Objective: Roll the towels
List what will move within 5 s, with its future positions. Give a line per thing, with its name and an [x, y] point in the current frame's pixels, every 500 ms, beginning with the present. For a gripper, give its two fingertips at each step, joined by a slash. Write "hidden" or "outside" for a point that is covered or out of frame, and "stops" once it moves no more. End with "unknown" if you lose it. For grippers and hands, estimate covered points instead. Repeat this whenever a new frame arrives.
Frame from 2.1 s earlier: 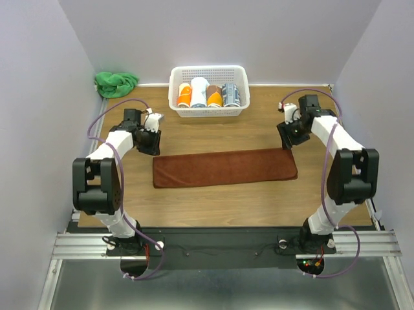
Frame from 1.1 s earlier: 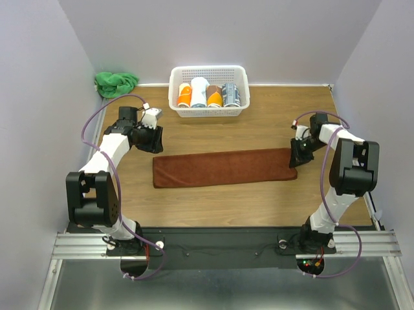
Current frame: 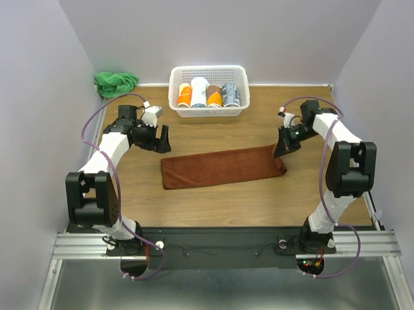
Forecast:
brown towel: [224, 167] [217, 169] [215, 169] [214, 169] [214, 168] [214, 168] [214, 168] [214, 168] [213, 167] [215, 167] [217, 168]
robot's left gripper: [155, 145]/[170, 149] [155, 145]/[171, 149] [154, 145]/[170, 149] [154, 146]/[170, 149] [154, 146]/[171, 149] [157, 145]/[172, 149] [163, 151]/[173, 154] [175, 164]/[178, 165] [180, 156]/[181, 157] [188, 135]/[193, 138] [189, 144]/[192, 145]
robot's right gripper: [275, 156]/[275, 156] [248, 159]/[248, 159] [239, 164]/[239, 164] [235, 167]/[235, 167] [231, 163]/[235, 163] [242, 150]/[243, 150] [240, 162]/[241, 162] [250, 151]/[250, 151] [252, 176]/[252, 176] [239, 190]/[240, 190] [246, 183]/[247, 183]

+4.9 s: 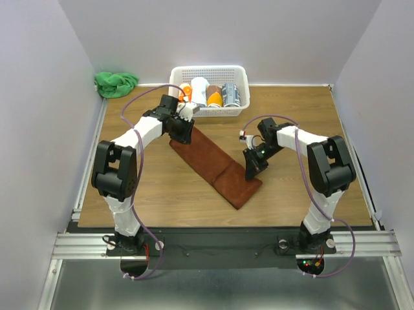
robot's left gripper: [188, 141]/[191, 142] [201, 144]/[204, 146] [212, 139]/[215, 141] [199, 114]/[212, 130] [217, 192]/[216, 208] [224, 202]/[223, 210] [223, 209]/[223, 209] [226, 206]/[226, 207] [224, 192]/[224, 193] [223, 190]/[223, 191] [220, 181]/[220, 181]
robot's right gripper: [246, 180]/[246, 180] [241, 195]/[242, 195] [231, 195]/[233, 196] [229, 177]/[232, 176] [232, 196]/[235, 196] [234, 197]/[234, 197] [232, 185]/[232, 185] [232, 190]/[232, 190] [232, 189]/[232, 189] [227, 173]/[227, 173] [228, 181]/[228, 181]

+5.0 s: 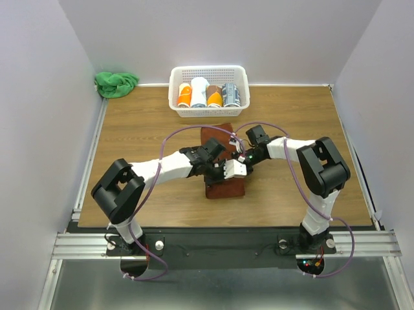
brown towel: [222, 162] [223, 159] [223, 159] [222, 158] [222, 158] [222, 158] [222, 158] [223, 161] [221, 164] [218, 167] [214, 169]
robot's left gripper: [220, 181]/[220, 182] [222, 179]/[222, 179] [222, 178]/[222, 179] [220, 175]/[220, 178] [203, 161]/[205, 172] [220, 179]/[219, 196] [223, 185]/[223, 189] [221, 192]/[221, 195] [227, 195]/[227, 197] [224, 196]/[224, 197] [215, 199]/[215, 200]
robot's right gripper: [228, 181]/[228, 181] [230, 168]/[234, 167] [230, 171]/[234, 170] [233, 179]/[235, 178] [234, 178]/[235, 178] [234, 178]/[235, 178] [233, 178]/[235, 178] [239, 163]/[251, 159] [259, 166]/[269, 153] [237, 191]/[240, 175] [222, 198]/[224, 186]

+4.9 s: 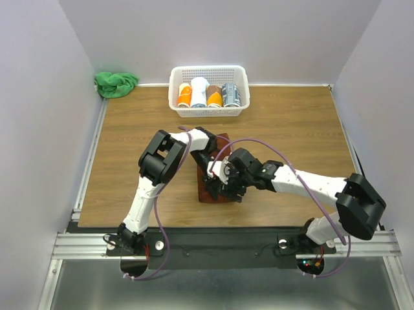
robot's left gripper: [216, 199]/[217, 199] [212, 200]/[213, 200] [195, 182]/[198, 186] [157, 132]/[168, 147] [178, 159]/[184, 180] [203, 183]/[200, 205] [208, 191]/[204, 206] [208, 199]/[207, 202] [208, 199]/[207, 202] [208, 195]/[207, 198] [206, 190]/[206, 192]
robot's right gripper: [226, 198]/[228, 184] [220, 199]/[220, 199] [220, 202]/[220, 202] [220, 205]/[220, 205] [216, 201]/[216, 200] [216, 199]/[216, 199] [217, 198]/[217, 198] [218, 198]/[219, 199] [220, 175]/[226, 173] [239, 168]/[247, 157] [230, 187]/[235, 171]

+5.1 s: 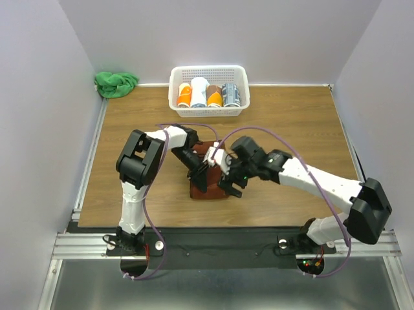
brown towel: [209, 170] [208, 171] [208, 172] [211, 179] stops
robot's left gripper: [206, 190]/[206, 191] [206, 190]/[206, 190] [201, 184]/[201, 188] [175, 163]/[178, 171] [188, 181]/[187, 201] [208, 190]/[204, 207] [208, 196]/[207, 197] [211, 198]/[210, 200] [212, 194]/[212, 195] [211, 190]/[211, 191] [210, 189]/[210, 189]
robot's right gripper: [225, 193]/[228, 175] [217, 200]/[218, 187] [217, 195]/[217, 194] [221, 203]/[221, 202] [219, 201]/[219, 201] [219, 199]/[220, 200] [221, 197]/[222, 198] [234, 161]/[240, 153] [245, 173]/[253, 161] [224, 191]/[228, 174] [217, 197]/[218, 186]

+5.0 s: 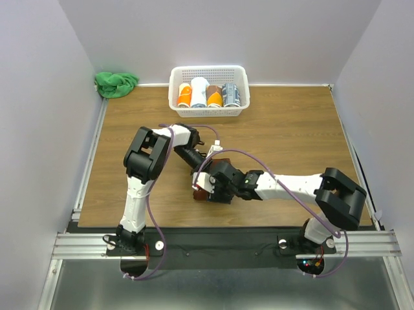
brown towel: [213, 180] [209, 181] [207, 184] [205, 187] [205, 189] [205, 189] [205, 189] [209, 190] [213, 191] [214, 189] [215, 187]
robot's left gripper: [210, 189]/[210, 189] [199, 180]/[199, 184] [174, 160]/[178, 172] [180, 176]/[183, 198] [199, 186]/[197, 207] [198, 186]/[196, 205] [198, 187]/[196, 202] [202, 194]/[201, 198] [207, 196]/[207, 200] [209, 190]/[209, 194] [209, 188]/[209, 190]
robot's right gripper: [217, 197]/[218, 186] [212, 196]/[212, 190] [212, 196]/[213, 192] [209, 197]/[210, 195] [209, 197]/[210, 197] [209, 197]/[210, 197] [210, 197]/[211, 198] [213, 193]/[215, 193] [230, 157]/[236, 156] [245, 165]/[250, 159] [228, 184]/[233, 169]

